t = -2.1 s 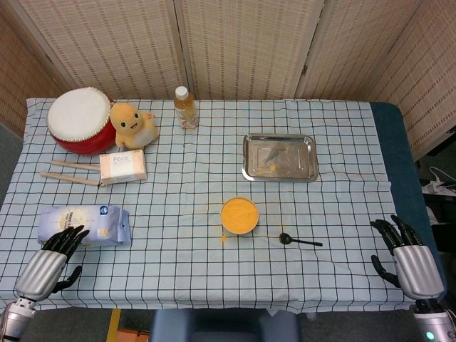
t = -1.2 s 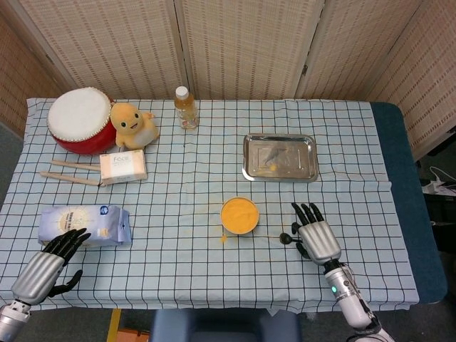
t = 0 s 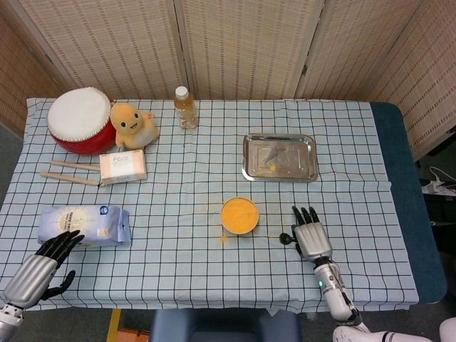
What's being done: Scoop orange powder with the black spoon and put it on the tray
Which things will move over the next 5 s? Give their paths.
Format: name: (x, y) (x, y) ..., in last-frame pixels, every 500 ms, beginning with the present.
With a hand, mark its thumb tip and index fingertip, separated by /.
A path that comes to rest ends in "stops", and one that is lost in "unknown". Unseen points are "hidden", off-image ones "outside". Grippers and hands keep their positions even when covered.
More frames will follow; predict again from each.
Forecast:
black spoon: (298, 241) (300, 242) (295, 223) (262, 212) (253, 211) stops
right robot hand: (296, 242)/(295, 234) (298, 242)/(296, 235) (292, 223)/(291, 217) (259, 212)/(256, 205) (250, 211)/(247, 204) (259, 209)/(255, 197) (276, 208)/(272, 196) (280, 205)/(276, 195) (275, 204)/(271, 193) stops

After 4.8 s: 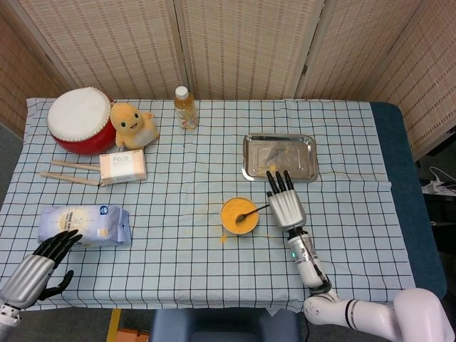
black spoon: (253, 212) (252, 212) (250, 207) (247, 204) (249, 209) (246, 207) (242, 205) (247, 210) (251, 213) (253, 219) (246, 208)
right robot hand: (273, 205)/(269, 195) (271, 205)/(268, 195) (268, 199)/(265, 189) (261, 196)/(258, 186) (264, 200)/(260, 190) (259, 199)/(256, 189) (253, 198)/(250, 189) (259, 202)/(256, 192) (265, 205)/(261, 194) (264, 210)/(261, 199) (256, 201)/(254, 190)

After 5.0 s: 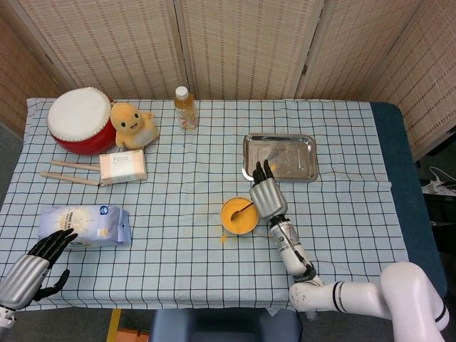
black spoon: (246, 208) (249, 219) (249, 220) (248, 215) (243, 206) (247, 203) (248, 206) (258, 193) (274, 170) (279, 163) (280, 161)
right robot hand: (256, 201)/(254, 190) (261, 211)/(258, 199) (259, 212)/(256, 202) (258, 208)/(255, 196) (253, 199)/(251, 189) (258, 197)/(256, 186) (258, 200)/(256, 189) (271, 187)/(269, 176) (287, 167)/(285, 157) (287, 162)/(287, 146) (299, 182)/(294, 151)

